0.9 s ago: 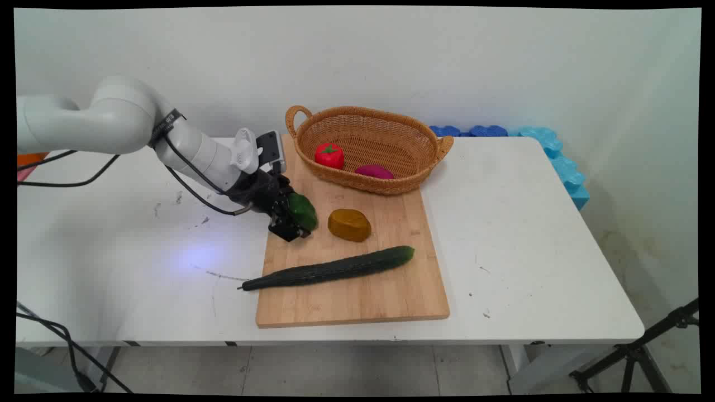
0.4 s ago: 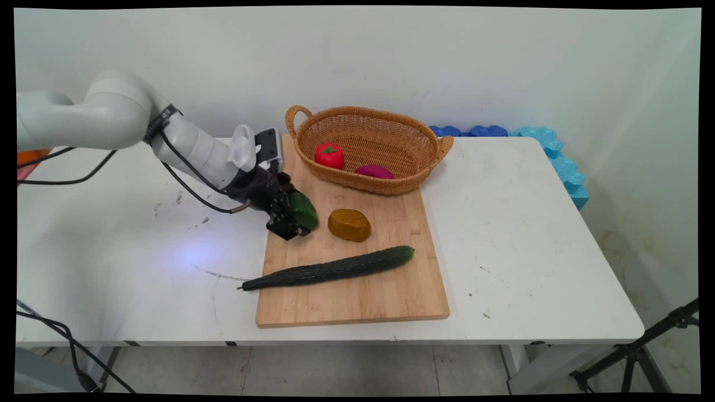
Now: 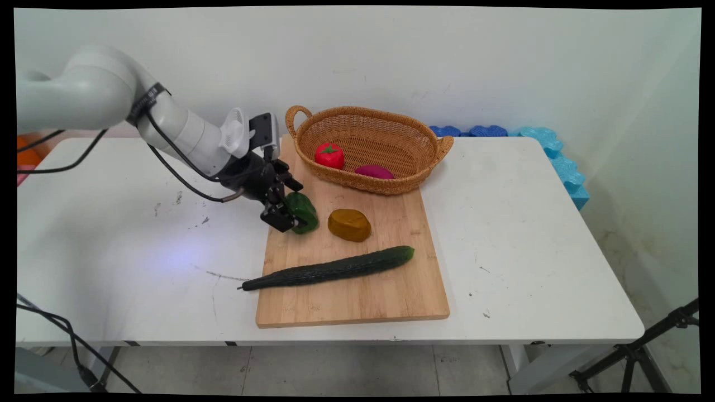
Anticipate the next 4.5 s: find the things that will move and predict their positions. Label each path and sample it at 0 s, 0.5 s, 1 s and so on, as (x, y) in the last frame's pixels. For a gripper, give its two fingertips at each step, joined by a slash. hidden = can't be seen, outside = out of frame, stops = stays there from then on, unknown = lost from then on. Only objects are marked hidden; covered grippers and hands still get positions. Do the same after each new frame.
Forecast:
brown potato: (350, 224) (350, 224) (350, 224) (351, 224) (352, 222) (355, 222) (363, 193) (369, 153) (365, 120) (357, 115)
black robot gripper: (297, 224)/(302, 188) (301, 226)/(311, 187) (323, 233)/(327, 192) (338, 234)/(340, 200) (350, 234)/(349, 207) (355, 234)/(354, 208) (363, 207)/(362, 181) (369, 168)/(368, 143) (368, 134)/(367, 112) (360, 127)/(361, 107)

